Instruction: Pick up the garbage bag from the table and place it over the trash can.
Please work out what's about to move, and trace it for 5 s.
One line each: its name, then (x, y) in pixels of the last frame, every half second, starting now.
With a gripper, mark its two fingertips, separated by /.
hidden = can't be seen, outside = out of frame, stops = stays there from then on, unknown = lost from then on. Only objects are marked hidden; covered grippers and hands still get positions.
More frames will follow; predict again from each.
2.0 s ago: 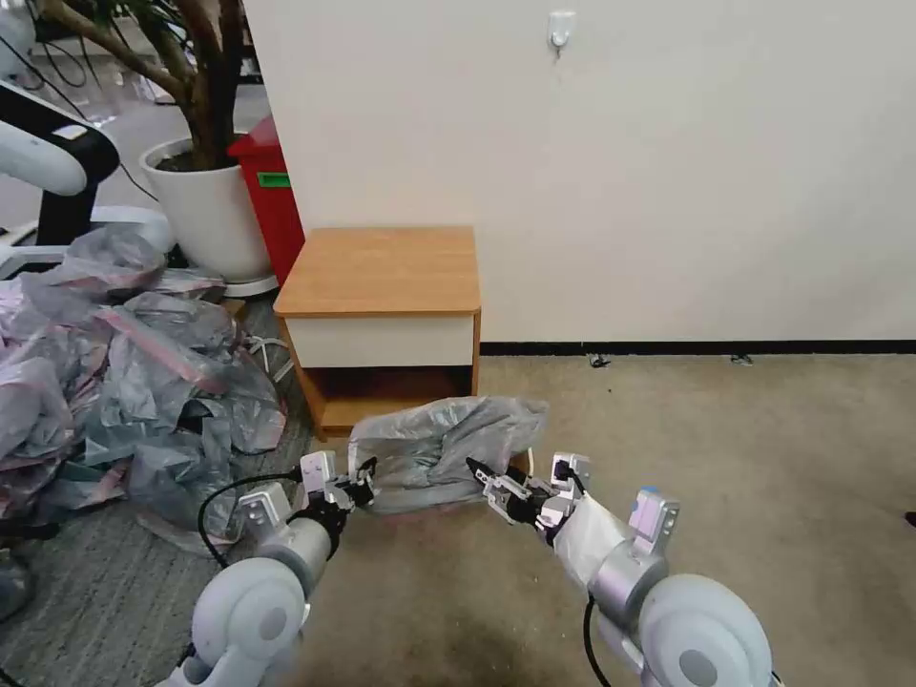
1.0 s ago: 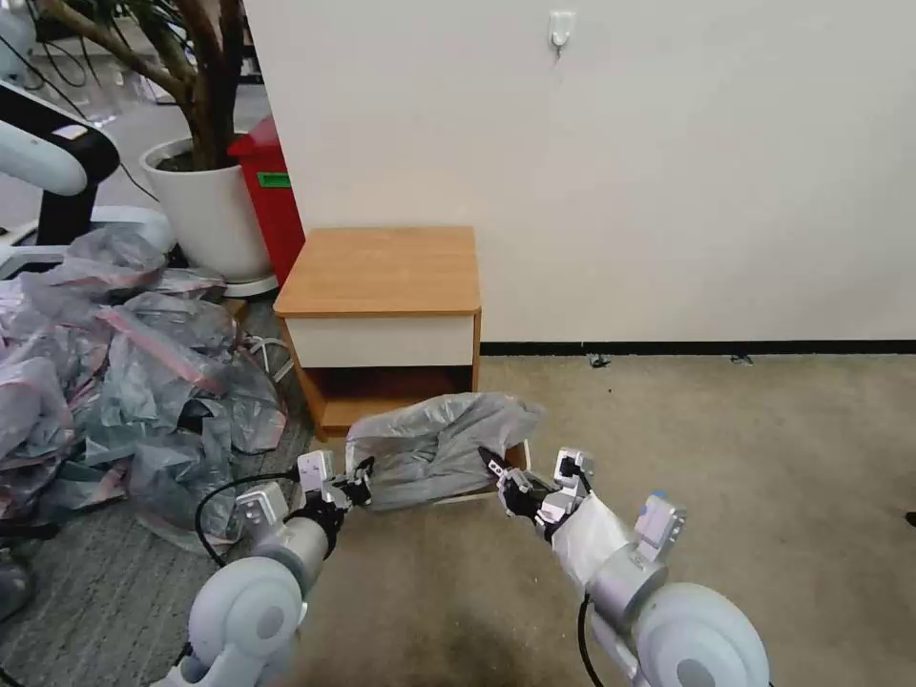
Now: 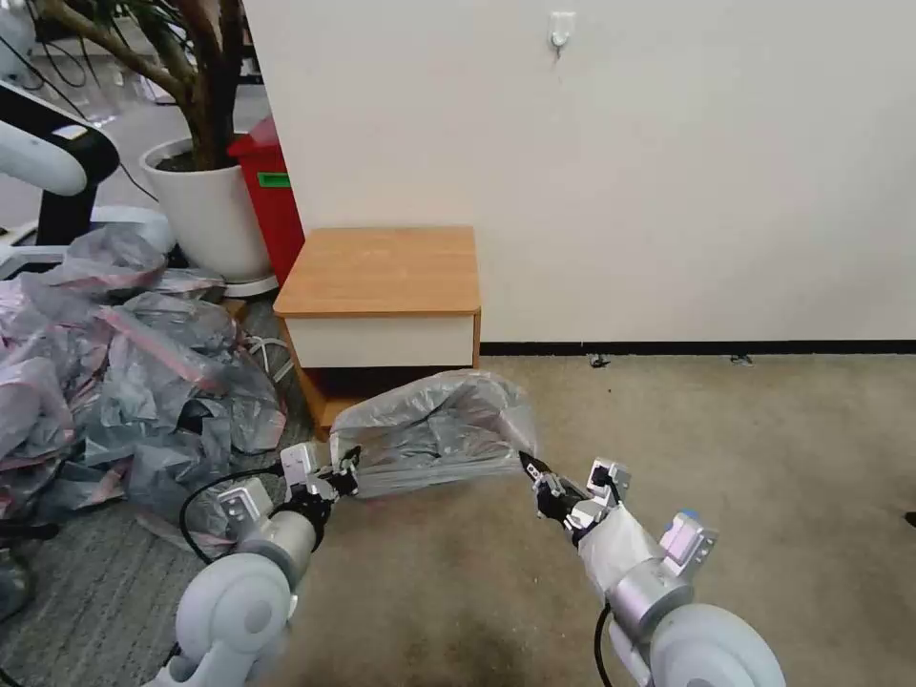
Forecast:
translucent gray garbage bag: (435, 435) (432, 437) (428, 439) (425, 441) (417, 440) (405, 437) (406, 451) (411, 454) (413, 459) stops
pale rectangular trash can: (425, 448) (422, 447) (421, 448) (419, 450) (413, 449) (401, 445) (402, 459) (406, 462) stops
robot's left gripper: (355, 450)/(357, 450) (352, 446)/(353, 446) (356, 454)/(357, 453) (359, 459)/(361, 458) (340, 449)/(341, 449) (334, 439)/(335, 439) (334, 438)/(336, 438) (338, 439)/(339, 439) (339, 442)/(340, 442) stops
robot's right gripper: (528, 451)/(528, 451) (528, 464)/(528, 464) (515, 476)/(515, 476) (527, 471)/(521, 470) (560, 470)/(524, 469) (542, 445)/(510, 451) (520, 448)/(500, 460) (501, 453)/(488, 465) (501, 459)/(498, 462) (503, 462)/(502, 463) (507, 468)/(505, 470)

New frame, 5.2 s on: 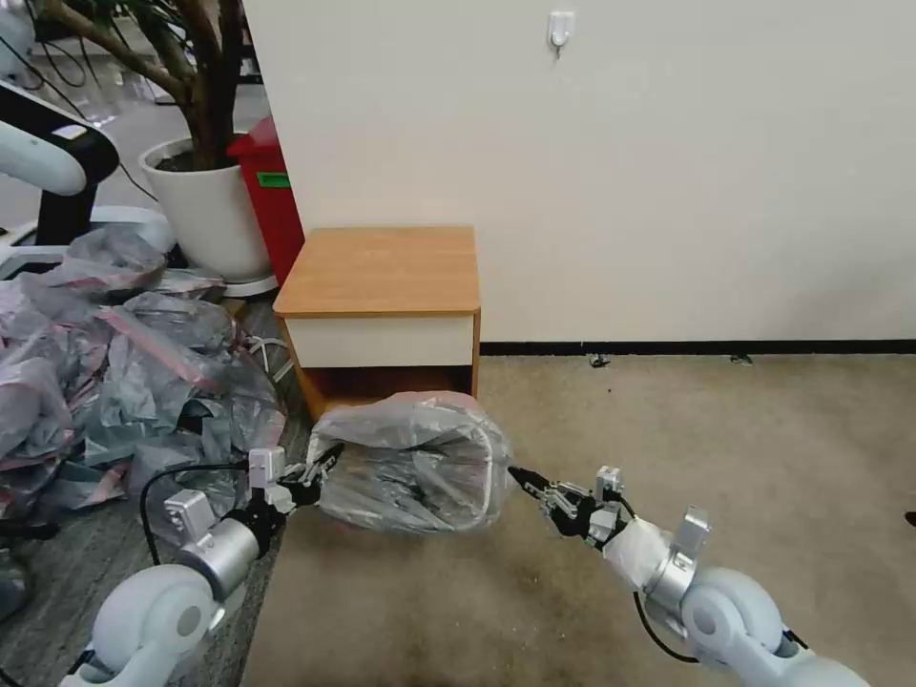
translucent gray garbage bag: (412, 462) (404, 455) (404, 462) (409, 468) (409, 474) (408, 473) (406, 472) (405, 471) (409, 480) (411, 486) (412, 489)
pale rectangular trash can: (406, 469) (396, 461) (396, 467) (402, 472) (402, 478) (402, 478) (402, 478) (402, 478) (407, 484) stops
robot's left gripper: (341, 447)/(342, 447) (330, 432)/(331, 433) (330, 430)/(332, 430) (335, 435)/(336, 435) (335, 439)/(336, 439) (337, 443)/(338, 443) (337, 443)/(339, 444) (340, 448)/(341, 448) (345, 455)/(347, 455) (348, 458)/(350, 459) (348, 462)/(349, 462)
robot's right gripper: (512, 469)/(510, 470) (531, 475)/(525, 489) (523, 475)/(521, 510) (507, 473)/(509, 512) (498, 482)/(501, 510) (498, 495)/(498, 500) (492, 485)/(492, 486) (494, 470)/(488, 477) (503, 473)/(501, 475) (512, 470)/(510, 472) (513, 467)/(511, 468)

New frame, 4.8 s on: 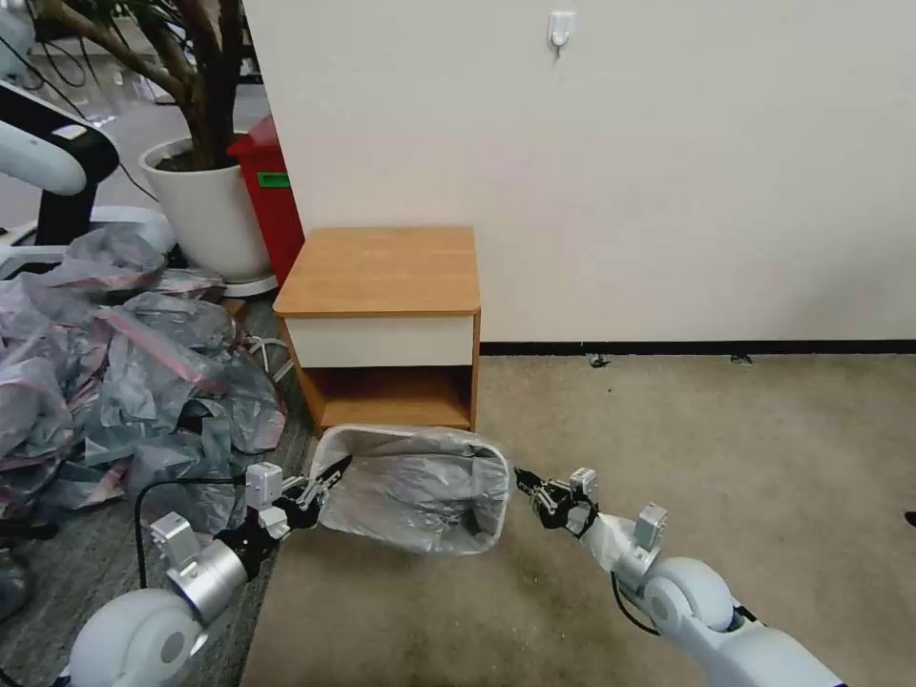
translucent gray garbage bag: (412, 488) (410, 487) (403, 481) (395, 474) (386, 465) (394, 472) (412, 484) (432, 497) (444, 501) (451, 501) (454, 501)
pale rectangular trash can: (411, 488) (406, 486) (397, 479) (389, 473) (382, 466) (391, 472) (410, 485) (432, 497) (444, 501) (451, 501) (454, 501)
robot's left gripper: (349, 460)/(351, 460) (345, 459)/(346, 460) (334, 454)/(335, 454) (317, 447)/(319, 447) (307, 449)/(309, 448) (318, 451)/(320, 451) (334, 457)/(335, 457) (359, 469)/(361, 469) (375, 472)/(377, 472) (387, 471)/(389, 471) (384, 467)/(386, 468)
robot's right gripper: (513, 469)/(511, 470) (520, 459)/(510, 465) (546, 456)/(512, 475) (587, 444)/(541, 467) (589, 410)/(538, 457) (502, 435)/(479, 470) (461, 488)/(461, 488) (451, 491)/(451, 492) (454, 497)/(454, 497) (464, 501)/(464, 501) (456, 491)/(456, 491)

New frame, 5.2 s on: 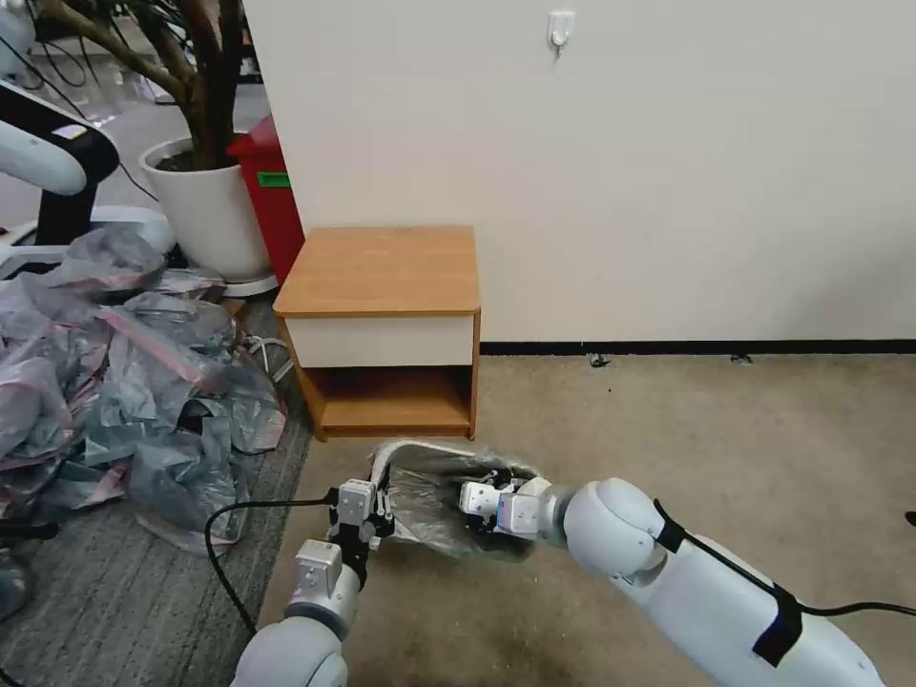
translucent gray garbage bag: (455, 501) (460, 500) (463, 499) (465, 497) (467, 495) (466, 496) (461, 492) (454, 485) (447, 478) (446, 474) (445, 482)
pale rectangular trash can: (455, 501) (460, 500) (463, 499) (464, 498) (465, 497) (464, 498) (460, 494) (453, 488) (447, 481) (445, 478) (444, 487)
robot's left gripper: (386, 466)/(388, 467) (393, 466)/(394, 466) (399, 466)/(401, 466) (398, 465)/(399, 465) (397, 465)/(399, 465) (397, 467)/(398, 468) (388, 465)/(390, 465) (381, 461)/(383, 461) (377, 457)/(379, 457) (376, 458)/(378, 458) (375, 484)/(377, 483)
robot's right gripper: (460, 493)/(460, 493) (455, 489)/(455, 489) (456, 487)/(456, 487) (454, 487)/(454, 487) (456, 487)/(456, 487) (456, 489)/(456, 489) (449, 488)/(448, 488) (434, 481)/(434, 481) (447, 481)/(447, 481) (473, 472)/(473, 472) (577, 341)/(573, 343)

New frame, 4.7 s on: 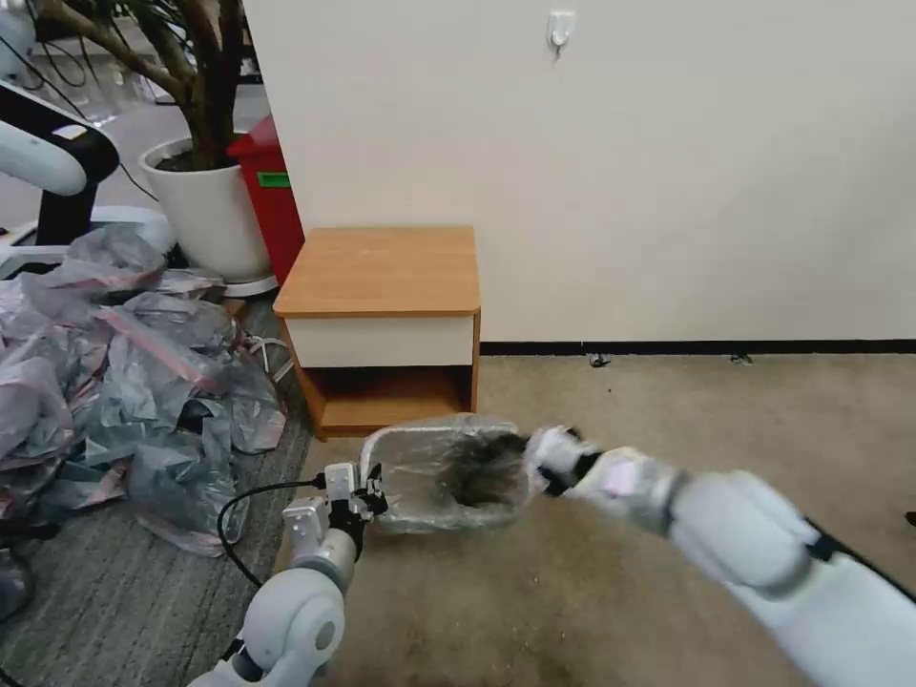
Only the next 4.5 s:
translucent gray garbage bag: (447, 474) (444, 488) (456, 503) (463, 510) stops
pale rectangular trash can: (445, 478) (444, 492) (456, 513) (463, 521) stops
robot's left gripper: (378, 466)/(379, 466) (373, 492)/(374, 492) (377, 505)/(378, 504) (392, 513)/(396, 511) (376, 514)/(410, 506) (344, 452)/(400, 449) (261, 435)/(333, 439) (251, 451)/(325, 453) (255, 462)/(327, 462) (255, 462)/(327, 462)
robot's right gripper: (497, 442)/(497, 442) (630, 326)/(606, 333) (677, 349)/(609, 359) (690, 360)/(607, 371) (690, 362)/(608, 373) (701, 364)/(616, 372) (712, 391)/(623, 404) (672, 433)/(597, 446) (664, 441)/(591, 452) (664, 441)/(591, 451)

